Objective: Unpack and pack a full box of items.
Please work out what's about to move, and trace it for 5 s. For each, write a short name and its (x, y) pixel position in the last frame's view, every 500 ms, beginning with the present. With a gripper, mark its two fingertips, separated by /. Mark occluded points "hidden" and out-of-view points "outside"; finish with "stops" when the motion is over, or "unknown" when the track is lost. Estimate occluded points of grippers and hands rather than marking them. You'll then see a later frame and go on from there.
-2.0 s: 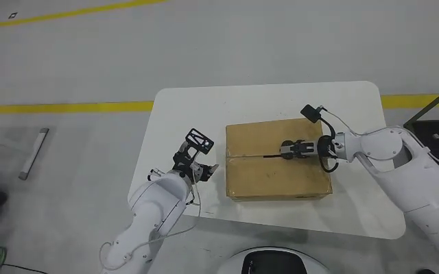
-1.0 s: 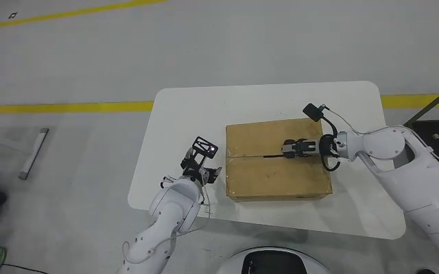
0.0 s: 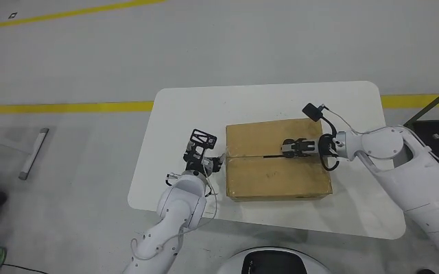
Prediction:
robot's left gripper: (188, 141)/(227, 156) (193, 129)/(233, 147) (213, 123)/(249, 148) (225, 124)/(259, 151) (235, 124)/(269, 151) (248, 122)/(282, 151) (264, 121)/(296, 153) (284, 120)/(312, 156) (288, 111)/(319, 148) (218, 116)/(259, 140) (146, 149)/(195, 155)
robot's right gripper: (280, 149)/(281, 149) (281, 142)/(281, 142) (301, 128)/(301, 128) (314, 130)/(314, 130) (330, 130)/(330, 130) (343, 131)/(343, 131) (359, 133)/(359, 133) (379, 137)/(379, 138) (375, 134)/(375, 135) (331, 124)/(331, 124) (270, 142)/(270, 142)

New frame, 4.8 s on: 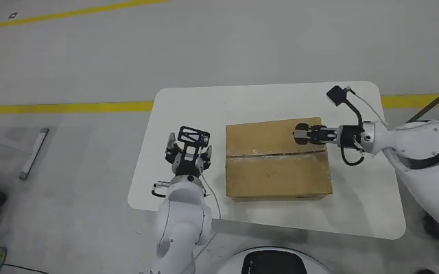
robot's left gripper: (166, 136)/(212, 148) (139, 155)/(188, 159) stops
robot's right gripper: (292, 134)/(292, 134) (245, 144)/(245, 144) (229, 151)/(229, 151) (232, 151)/(232, 151) (237, 157)/(237, 157) (243, 157)/(244, 157) (249, 156)/(249, 156) (251, 150)/(252, 150) (259, 152)/(259, 152) (275, 151)/(275, 151) (287, 137)/(287, 137)

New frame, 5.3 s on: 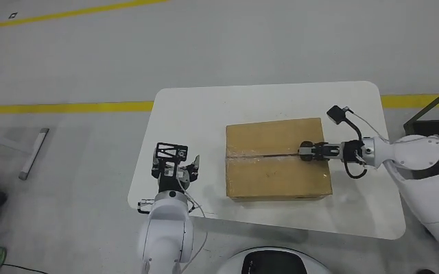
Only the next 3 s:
robot's left gripper: (152, 152)/(201, 158) (178, 148)/(225, 160) (182, 146)/(231, 158) (192, 141)/(241, 157) (188, 134)/(239, 149) (172, 124)/(226, 130) (182, 126)/(235, 135)
robot's right gripper: (297, 151)/(297, 151) (310, 137)/(310, 137) (312, 135)/(312, 135) (411, 100)/(411, 101) (389, 117)/(389, 117) (398, 139)/(399, 139) (434, 141)/(437, 141)

